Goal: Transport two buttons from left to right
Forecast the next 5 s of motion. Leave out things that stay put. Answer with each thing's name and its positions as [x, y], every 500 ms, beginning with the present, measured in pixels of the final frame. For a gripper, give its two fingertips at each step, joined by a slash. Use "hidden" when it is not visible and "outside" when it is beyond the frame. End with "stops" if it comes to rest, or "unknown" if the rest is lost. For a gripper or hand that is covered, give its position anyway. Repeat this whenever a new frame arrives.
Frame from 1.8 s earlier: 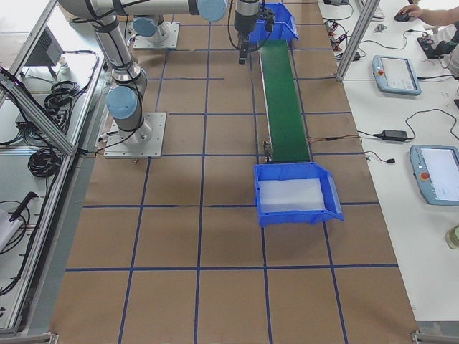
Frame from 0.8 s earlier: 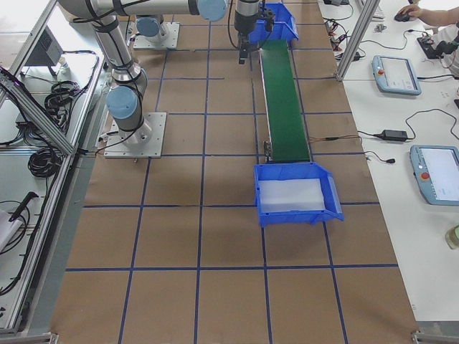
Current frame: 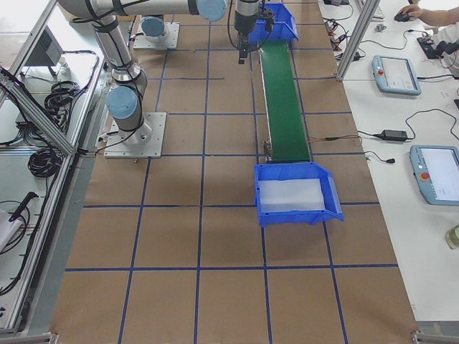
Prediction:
yellow push button: hidden hidden hidden hidden hidden hidden hidden [277, 32] [275, 41] [272, 53] [272, 57]
robot's left gripper: [266, 1]/[252, 3] [273, 14]/[258, 13] [269, 22]/[255, 20] [265, 28]/[252, 25] [264, 29]/[254, 27] [266, 19]/[259, 19] [268, 9]/[261, 10] [276, 25]/[269, 26] [279, 45]/[272, 45] [276, 52]/[269, 52] [275, 49]/[263, 49]
robot's right gripper: [240, 49]/[241, 64] [240, 49]/[241, 63] [240, 49]/[241, 64] [239, 49]/[240, 64] [239, 50]/[240, 64] [239, 50]/[240, 64] [239, 50]/[240, 64] [239, 50]/[240, 65] [238, 49]/[239, 64] [235, 42]/[237, 56] [240, 39]/[242, 53]

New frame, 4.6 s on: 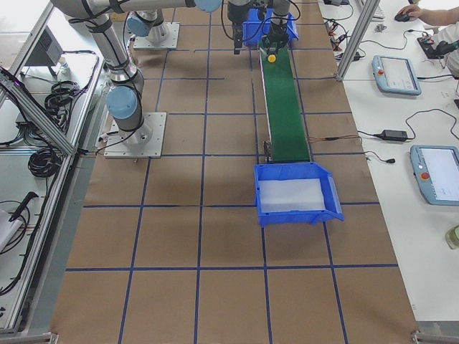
yellow push button: [272, 56] [272, 58] [272, 59] [273, 61] [273, 62] [273, 64] [273, 66] [273, 67] [273, 69] stops
robot's left gripper: [276, 53]/[268, 53] [275, 42]/[261, 42] [278, 11]/[264, 12] [282, 12]/[268, 12] [285, 21]/[272, 21] [286, 25]/[272, 24] [285, 28]/[272, 28] [284, 31]/[271, 30] [281, 28]/[275, 28] [275, 9]/[269, 10] [273, 21]/[267, 22]

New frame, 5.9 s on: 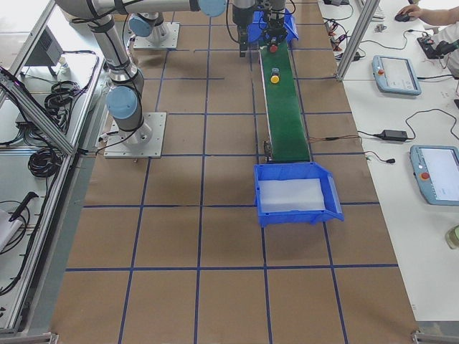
yellow push button: [275, 76] [275, 78] [275, 80] [276, 82] [276, 83] [276, 85] [276, 87] [277, 89] [277, 91] [277, 94] [278, 96]
robot's left gripper: [275, 48]/[270, 48] [279, 39]/[264, 39] [259, 12]/[243, 13] outside/[226, 2] outside outside stops
robot's right gripper: [241, 43]/[242, 57] [241, 43]/[242, 57] [240, 44]/[242, 58] [241, 43]/[244, 57] [246, 44]/[249, 58] [248, 47]/[250, 62] [249, 53]/[254, 67] [253, 55]/[266, 68] [262, 73]/[281, 80] [269, 82]/[288, 85] [269, 91]/[288, 91]

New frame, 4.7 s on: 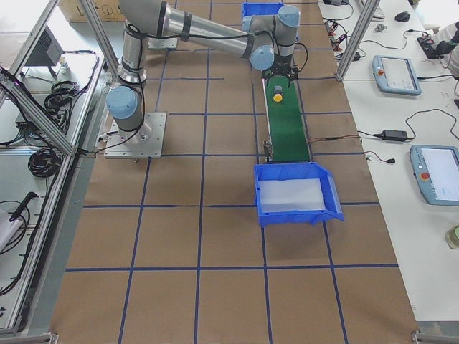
yellow push button: [278, 95] [278, 97] [278, 98] [279, 101] [279, 103] [280, 104] [290, 105] [302, 123] [303, 150] [289, 172] [275, 194]
robot's right gripper: [268, 85]/[288, 86] [271, 94]/[290, 94] [272, 97]/[289, 97] [271, 98]/[289, 98] [271, 100]/[288, 100] [276, 101]/[284, 101] [282, 100]/[291, 100] [301, 115]/[311, 115] [301, 157]/[311, 157] [293, 180]/[304, 180] [291, 182]/[305, 181]

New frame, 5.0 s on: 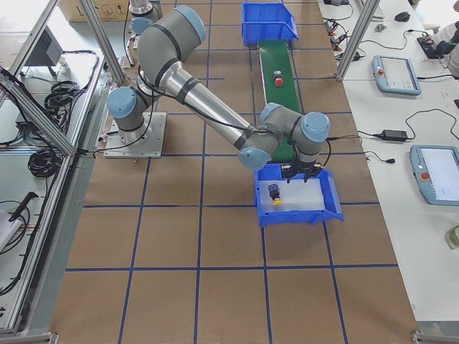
red push button: [278, 79] hidden hidden hidden [280, 88] [280, 89] [280, 91] [281, 93] [281, 94] stops
robot's right gripper: [291, 182]/[305, 181] [294, 157]/[314, 157] [288, 113]/[307, 112] [277, 99]/[296, 100] [276, 96]/[295, 96] [275, 97]/[293, 97] [276, 101]/[294, 101] stops

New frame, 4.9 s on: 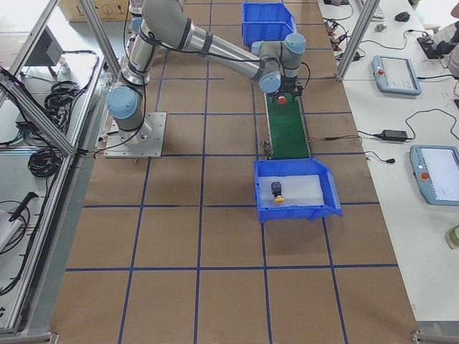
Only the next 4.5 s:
red push button: [281, 97] [282, 99] [282, 101] [282, 103] [283, 105] [285, 106] [289, 107] [292, 108] [301, 136] [310, 164]
robot's right gripper: [274, 101]/[292, 101] [273, 101]/[292, 101] [273, 102]/[292, 102] [273, 102]/[291, 102] [273, 102]/[290, 102] [277, 105]/[285, 106] [276, 104]/[285, 105] [286, 106]/[295, 106] [302, 130]/[313, 131] [306, 160]/[317, 160]

